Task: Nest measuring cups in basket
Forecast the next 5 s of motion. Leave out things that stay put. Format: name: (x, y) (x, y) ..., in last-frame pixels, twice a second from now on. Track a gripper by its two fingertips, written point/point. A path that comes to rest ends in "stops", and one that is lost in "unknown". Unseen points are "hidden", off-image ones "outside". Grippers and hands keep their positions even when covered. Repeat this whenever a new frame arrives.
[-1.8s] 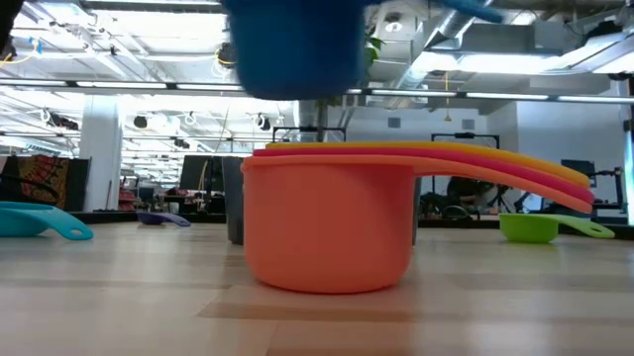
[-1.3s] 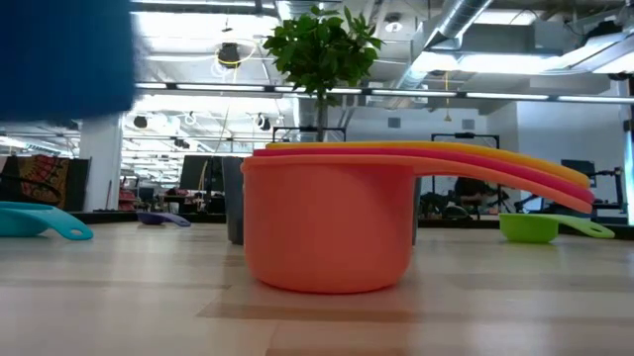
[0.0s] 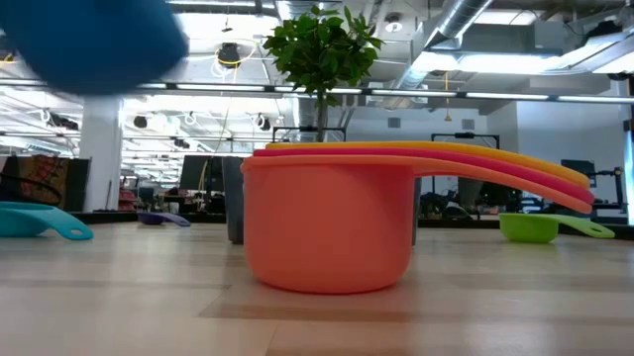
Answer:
blue measuring cup: (91, 18) (54, 144) (40, 201) (38, 222) (33, 222) stops
yellow measuring cup: (361, 184) (361, 184) (361, 184) (361, 184) (361, 184) (361, 184) (361, 184) (367, 164) (372, 128) (333, 142) (237, 148)
pink measuring cup: (357, 206) (357, 206) (357, 206) (357, 206) (357, 206) (357, 206) (357, 206) (363, 205) (375, 203) (383, 208) (383, 208)
coral measuring cup: (349, 219) (349, 219) (349, 219) (349, 219) (349, 219) (349, 219) (349, 219) (355, 222) (369, 224) (379, 218) (380, 218)
left gripper: (64, 0)/(64, 0) (35, 122)/(40, 123) (43, 168)/(51, 167) (113, 141)/(122, 131) (290, 103)/(289, 94) (349, 131)/(340, 125) (341, 159)/(343, 152) (334, 152)/(339, 148) (335, 123)/(341, 119) (318, 129)/(324, 126) (240, 128)/(246, 127)
right gripper: outside (619, 111)/(627, 116) (603, 118)/(614, 124) (606, 118)/(617, 124) (614, 118)/(625, 124) (620, 118)/(629, 125) (615, 116)/(625, 123) (608, 117)/(620, 123) stops

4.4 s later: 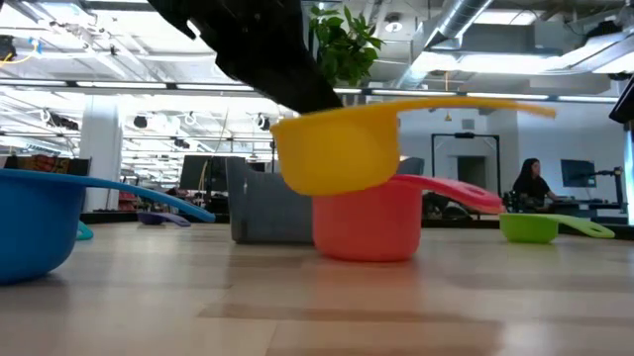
blue measuring cup: (32, 222) (32, 222) (32, 222) (32, 222) (32, 222) (32, 222) (39, 136) (256, 63) (363, 114) (376, 149) (330, 159)
yellow measuring cup: (354, 144) (252, 131) (180, 218) (170, 223) stops
pink measuring cup: (382, 208) (383, 208) (383, 208) (383, 208) (383, 208) (383, 208) (383, 208) (383, 208) (383, 208) (377, 208) (336, 207)
coral measuring cup: (378, 218) (380, 218) (380, 218) (380, 218) (380, 218) (380, 218) (380, 218) (380, 218) (380, 218) (374, 218) (332, 218)
left gripper: (335, 133)/(341, 130) (252, 113)/(258, 111) (192, 189)/(200, 193) (175, 194)/(183, 194) (61, 145)/(69, 136) (39, 190)/(50, 184) (21, 113)/(32, 111) (245, 42)/(252, 40) (364, 93)/(370, 90) (371, 135)/(378, 132) (336, 142)/(345, 138)
right gripper: (609, 117)/(620, 123) (609, 117)/(620, 123) (601, 115)/(612, 121) (599, 113)/(610, 119) (577, 114)/(587, 120) (575, 117)/(587, 122) (594, 116)/(605, 122) outside outside outside outside

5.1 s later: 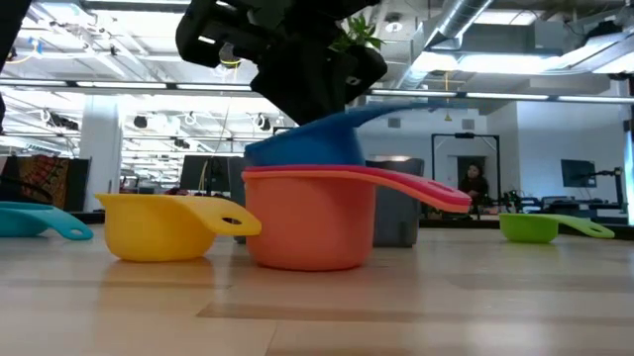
blue measuring cup: (319, 160) (327, 194) (327, 194) (327, 194) (327, 194) (327, 194) (357, 194) (379, 195) stops
yellow measuring cup: (167, 224) (167, 224) (167, 224) (167, 224) (165, 225) (158, 222) (257, 113) (340, 73) (366, 126) (380, 161) (378, 169)
pink measuring cup: (326, 207) (326, 207) (326, 207) (326, 207) (326, 207) (326, 207) (357, 207) (379, 208) stops
coral measuring cup: (322, 218) (322, 218) (322, 218) (322, 218) (322, 218) (322, 218) (353, 218) (376, 219) stops
left gripper: (327, 141)/(337, 137) (282, 108)/(306, 112) (248, 147)/(266, 149) (215, 187)/(227, 186) (189, 213)/(197, 211) (185, 199)/(193, 199) (264, 94)/(270, 93) (328, 62)/(335, 59) (350, 114)/(358, 111) (366, 133)/(375, 128) (376, 103)/(385, 95)

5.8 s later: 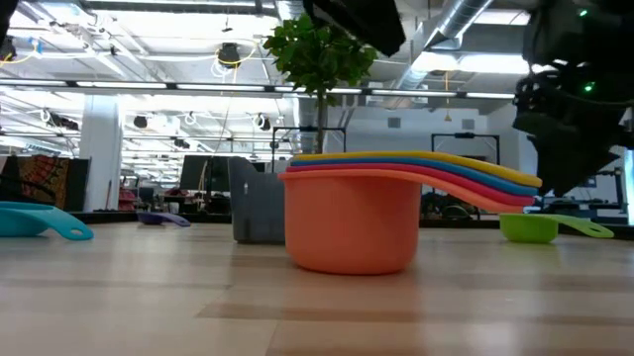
green measuring cup: (540, 227) (542, 227) (544, 227) (542, 165) (469, 79) (421, 101) (390, 141) (386, 140) (387, 147) (386, 161) (390, 172)
left gripper: (390, 56)/(401, 43) (293, 32)/(302, 21) (216, 6)/(223, 2) (213, 11)/(221, 5) (198, 42)/(207, 27) (179, 67)/(190, 52) (164, 85)/(176, 71) stops
right gripper: (541, 194)/(559, 196) (539, 210)/(551, 211) (536, 222)/(544, 222) (543, 160)/(551, 161) (480, 79)/(489, 81) (429, 104)/(439, 107) (392, 146)/(402, 149) (388, 144)/(398, 147) (382, 149)/(397, 152) (369, 136)/(391, 150) (369, 87)/(390, 127)

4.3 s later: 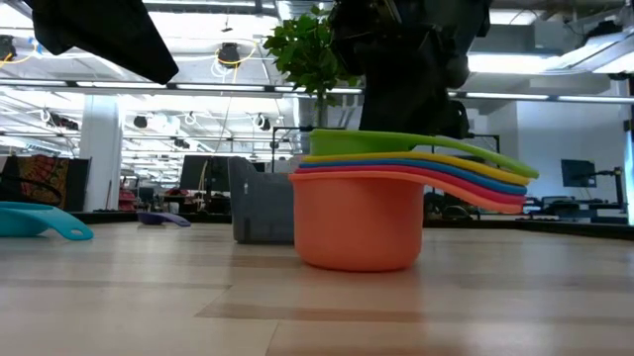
green measuring cup: (384, 157) (389, 168) stops
left gripper: (164, 85)/(176, 71) (164, 85)/(176, 71) (151, 92)/(162, 81) (130, 104)/(139, 96) (103, 126)/(111, 121) (54, 189)/(62, 183) (35, 209)/(46, 204) (24, 218)/(39, 214) (19, 221)/(33, 218) (17, 220)/(29, 218) (15, 220)/(24, 218)
right gripper: (369, 155)/(391, 159) (369, 107)/(391, 136) (395, 103)/(414, 134) (439, 129)/(454, 146) (482, 138)/(497, 147) (518, 79)/(554, 99) (529, 63)/(571, 88) (533, 58)/(578, 87) (539, 54)/(585, 85) (546, 51)/(592, 83) (552, 48)/(599, 81)

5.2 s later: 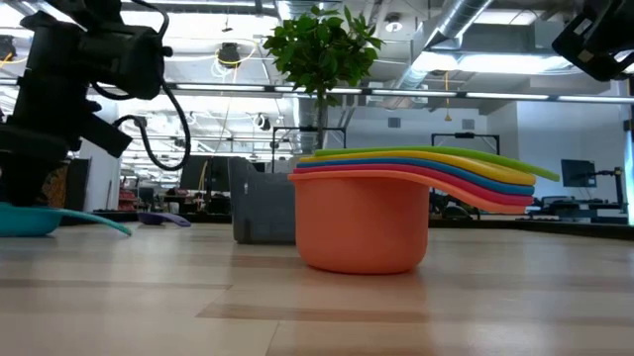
blue measuring cup: (379, 195) (379, 195) (379, 195) (379, 195) (379, 195) (374, 194) (369, 194) stops
yellow measuring cup: (380, 182) (380, 182) (380, 182) (380, 182) (380, 182) (375, 181) (369, 180) stops
green measuring cup: (390, 172) (390, 172) (390, 172) (390, 172) (390, 172) (382, 171) (374, 170) stops
teal measuring cup: (35, 221) (59, 195) (125, 135) (262, 59) (364, 65) (369, 101) (373, 137) (376, 158) (376, 158) stops
left gripper: (15, 220)/(23, 218) (51, 188)/(58, 187) (121, 125)/(127, 124) (256, 51)/(263, 48) (355, 61)/(363, 57) (354, 86)/(363, 81) (353, 110)/(363, 105) (322, 91)/(333, 85) (297, 87)/(313, 79) (314, 131)/(331, 123) (303, 115)/(320, 109)
right gripper: (555, 46)/(602, 80) (556, 51)/(606, 84) (569, 46)/(617, 79) (586, 36)/(632, 46) outside outside outside (563, 76)/(620, 99) (513, 133)/(566, 169) (483, 145)/(520, 192) (464, 133)/(533, 190)

